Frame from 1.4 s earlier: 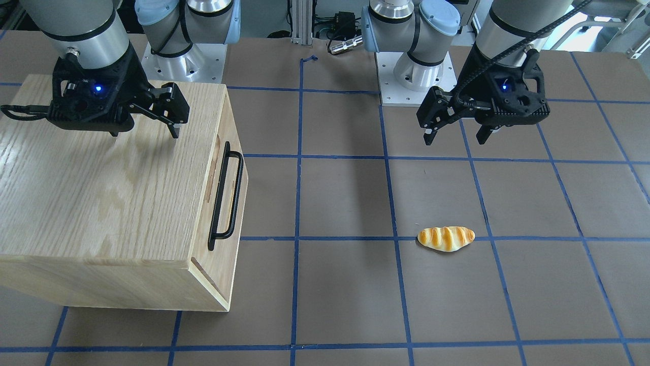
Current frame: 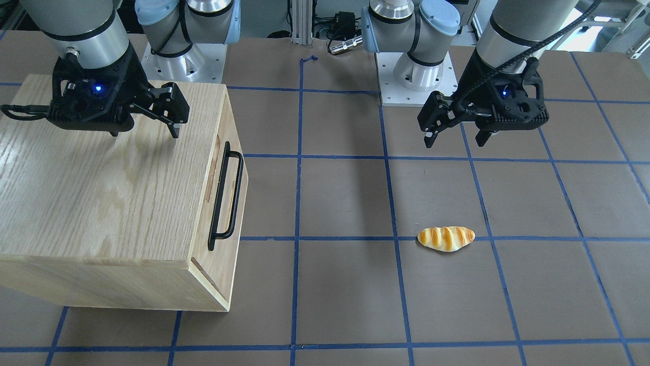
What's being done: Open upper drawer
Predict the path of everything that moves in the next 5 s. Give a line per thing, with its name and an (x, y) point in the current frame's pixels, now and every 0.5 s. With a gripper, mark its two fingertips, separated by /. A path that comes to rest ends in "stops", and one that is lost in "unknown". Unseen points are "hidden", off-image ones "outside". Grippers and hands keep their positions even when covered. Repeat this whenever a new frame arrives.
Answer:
wooden upper drawer with black handle: (134, 194) (134, 194) (134, 194) (134, 194) (134, 194) (134, 194) (134, 194) (134, 194) (134, 194) (140, 194) (150, 194)
robot's left gripper: (484, 145)/(437, 147) (481, 151)/(434, 155) (459, 156)/(413, 162) (391, 167)/(345, 172) (334, 180)/(288, 185) (295, 189)/(248, 193) (279, 191)/(232, 194) (275, 192)/(229, 195) (274, 195)/(229, 198) (283, 201)/(237, 203) (293, 205)/(247, 208)

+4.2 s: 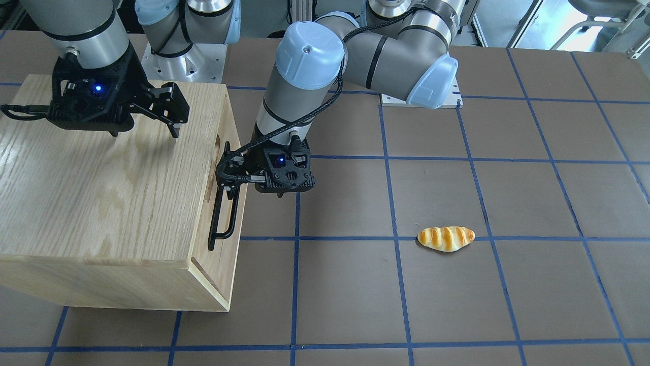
wooden upper drawer with black handle: (134, 194) (144, 194) (154, 194) (169, 194) (187, 195) (204, 195) (215, 195) (222, 196) (225, 196) stops
robot's left gripper: (277, 197)/(231, 200) (286, 202)/(240, 205) (297, 207)/(251, 211) (312, 213)/(266, 219) (326, 214)/(281, 220) (343, 216)/(298, 223) (356, 218)/(312, 226) (365, 221)/(321, 229) (371, 215)/(326, 222) (386, 191)/(338, 198) (445, 185)/(396, 191)

